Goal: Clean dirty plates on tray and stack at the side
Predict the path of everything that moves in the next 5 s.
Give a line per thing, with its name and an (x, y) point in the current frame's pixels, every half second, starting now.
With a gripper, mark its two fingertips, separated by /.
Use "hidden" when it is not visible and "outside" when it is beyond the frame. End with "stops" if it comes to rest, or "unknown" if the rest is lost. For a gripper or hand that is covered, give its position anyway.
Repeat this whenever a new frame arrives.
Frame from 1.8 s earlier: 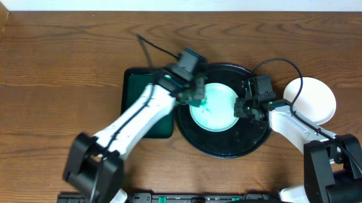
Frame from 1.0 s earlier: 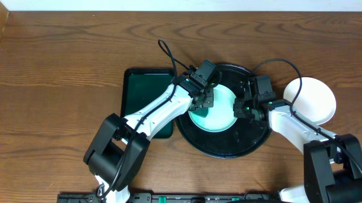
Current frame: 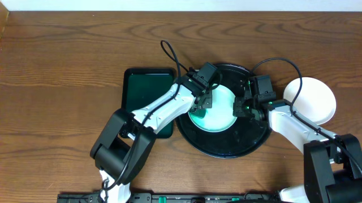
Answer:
green sponge: (200, 106) (200, 107) (207, 109) (213, 102) (207, 103) (208, 108) (224, 111) (205, 96) (200, 108) (203, 100) (195, 95)
robot's left gripper: (199, 102)/(200, 102) (200, 104)/(201, 104) (209, 108)/(210, 108) (221, 106)/(222, 106) (204, 99)/(206, 99) (206, 107)/(208, 107) (226, 111)/(227, 111) (204, 94)/(206, 94) (200, 106)/(202, 105) (220, 111)/(221, 111) (191, 91)/(193, 91)

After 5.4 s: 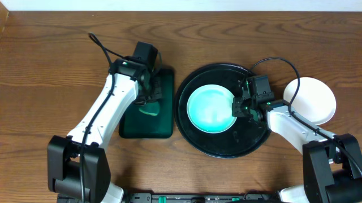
green sponge: (150, 100) (145, 111) stops
robot's left gripper: (149, 98)/(151, 98) (144, 110)/(145, 110) (135, 112)/(150, 110) (92, 97)/(108, 88) (70, 106)/(89, 91) stops

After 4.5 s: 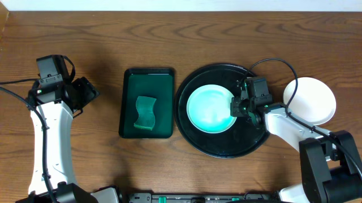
mint green plate: (212, 109) (215, 106) (218, 102) (216, 93) (213, 89) (213, 91) (212, 92) (219, 95) (208, 88) (183, 85) (160, 71)
robot's right gripper: (234, 104)/(234, 104) (239, 101)/(239, 101) (242, 97)/(242, 97) (243, 89)/(243, 89) (232, 82)/(232, 82) (229, 85)/(229, 85) (233, 85)/(233, 85) (245, 91)/(245, 91) (235, 88)/(235, 88) (207, 80)/(207, 80) (184, 69)/(184, 69)

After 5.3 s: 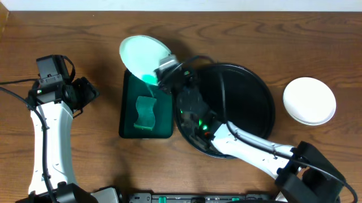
mint green plate: (147, 60) (139, 63) (137, 68) (137, 68) (138, 68) (141, 68) (147, 70) (162, 75) (167, 78) (206, 74) (245, 70)
robot's right gripper: (171, 54)/(171, 54) (151, 63)/(151, 63) (147, 64)/(147, 64) (147, 64)/(147, 64) (147, 64)/(147, 64) (153, 63)/(153, 63) (162, 64)/(162, 64) (186, 69)/(186, 69) (184, 68)/(184, 68) (213, 60)/(213, 60) (265, 63)/(265, 63)

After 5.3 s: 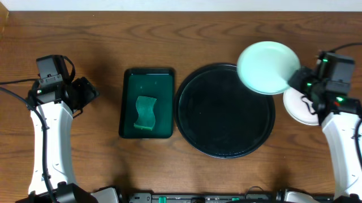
mint green plate: (269, 68) (307, 74) (318, 90) (311, 98) stops
robot's right gripper: (296, 74)/(296, 74) (333, 88)/(333, 88) (343, 105)/(343, 105) (334, 115)/(336, 117) (313, 95)/(326, 106) (285, 87)/(306, 93) (283, 87)/(309, 94) (283, 87)/(309, 94) (283, 87)/(309, 94) (286, 84)/(313, 91) (301, 67)/(335, 72)

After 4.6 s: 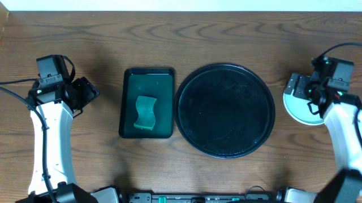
robot's right gripper: (290, 79)/(318, 86) (300, 66)/(336, 71) (283, 76)/(323, 72) (288, 89)/(331, 85) (298, 108)/(344, 105) (288, 110)/(330, 108) (270, 113)/(303, 112) (271, 115)/(303, 116) stops

